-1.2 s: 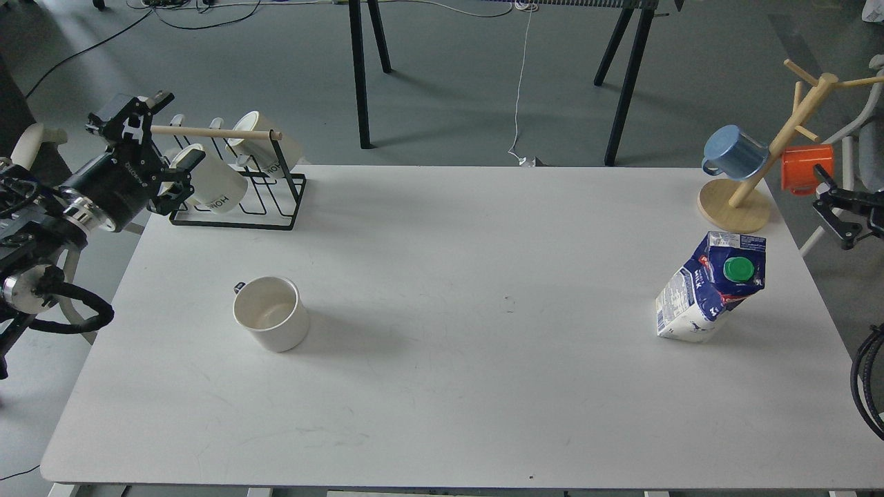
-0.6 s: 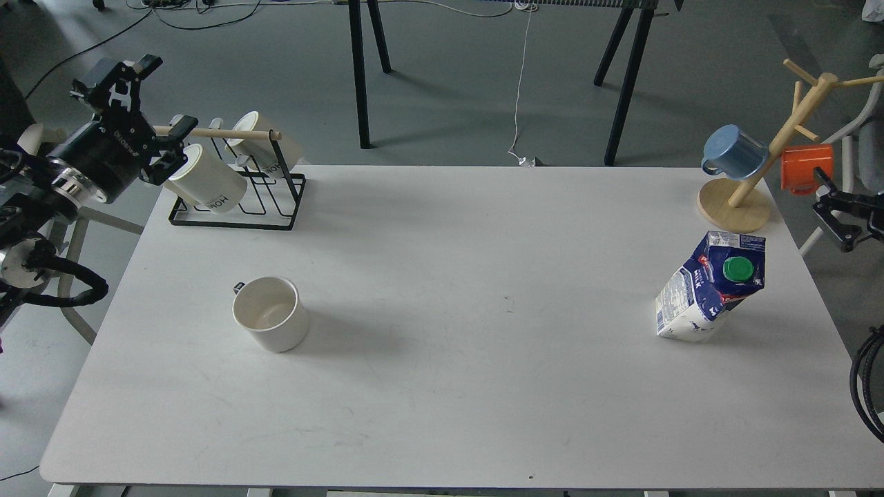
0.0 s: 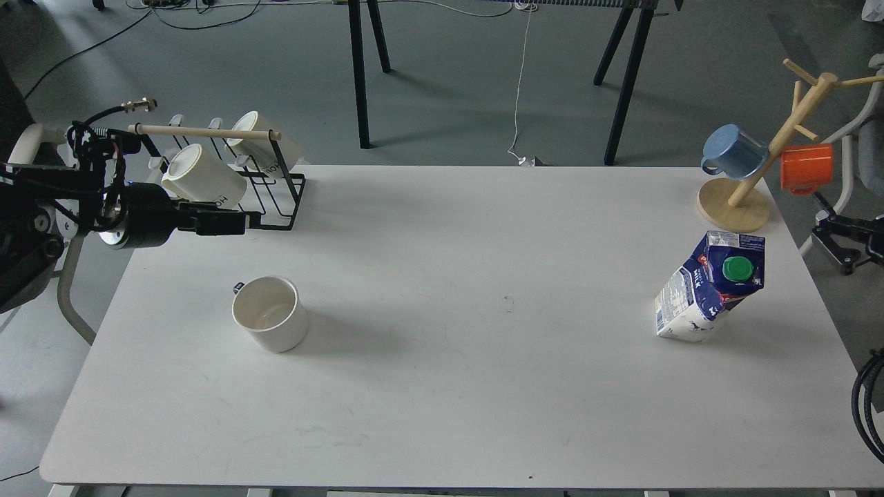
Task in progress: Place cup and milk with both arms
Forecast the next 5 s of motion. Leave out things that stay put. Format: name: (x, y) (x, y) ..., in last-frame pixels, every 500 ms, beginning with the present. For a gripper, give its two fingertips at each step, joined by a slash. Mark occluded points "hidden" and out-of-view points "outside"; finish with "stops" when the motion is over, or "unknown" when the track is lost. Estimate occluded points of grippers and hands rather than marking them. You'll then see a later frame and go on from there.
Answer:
white mug with black handle: (271, 313) (271, 313) (275, 318) (284, 323) (294, 319) (333, 286) (389, 275) (436, 304) (438, 316) stops
robot's left gripper: (256, 216)/(213, 209) (258, 281)/(216, 269) (277, 301)/(239, 287) (271, 303)/(238, 290) (272, 303)/(270, 302) (280, 283)/(280, 283) (390, 236)/(389, 235) (421, 287)/(420, 286) (418, 292)/(411, 286) (427, 271)/(396, 259) (354, 160)/(337, 187)
robot's right gripper: outside/(817, 195) outside/(814, 220) outside/(815, 220) outside/(815, 223) outside/(816, 229) outside/(817, 229) outside/(847, 252) outside/(854, 261) outside/(854, 266) outside/(852, 310) (782, 363)/(723, 376)

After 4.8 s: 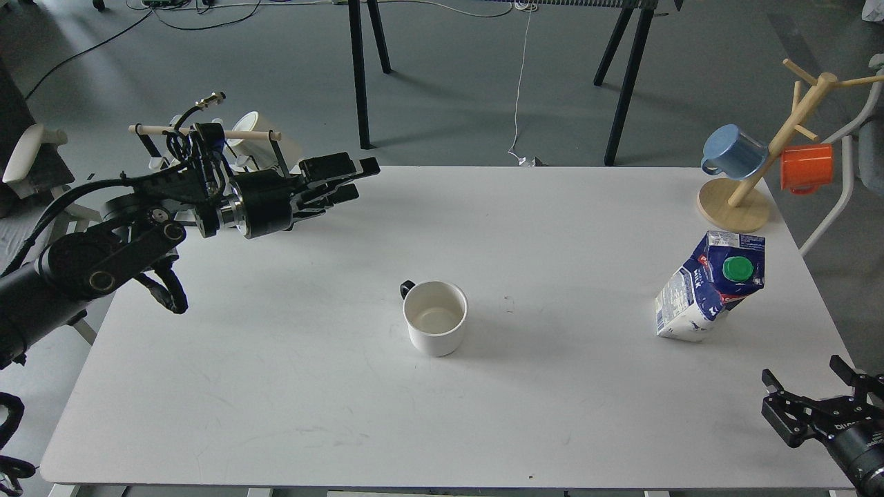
blue and white milk carton: (709, 287) (709, 287) (704, 284) (703, 284) (681, 280) (640, 250) (570, 267) (509, 288) (504, 293) (506, 303) (506, 304)
robot's left gripper: (376, 169)/(356, 194) (354, 176)/(337, 203) (351, 191)/(334, 219) (347, 198)/(329, 226) (344, 199)/(326, 227) (340, 202)/(322, 230) stops
robot's right gripper: (833, 361)/(771, 374) (750, 343)/(694, 357) (725, 306)/(670, 320) (721, 282)/(673, 292) (692, 281)/(675, 285) (632, 248)/(617, 254) (532, 270)/(517, 278) (517, 288)/(502, 298) (517, 289)/(494, 304) (531, 295)/(483, 327) (550, 317)/(503, 352)

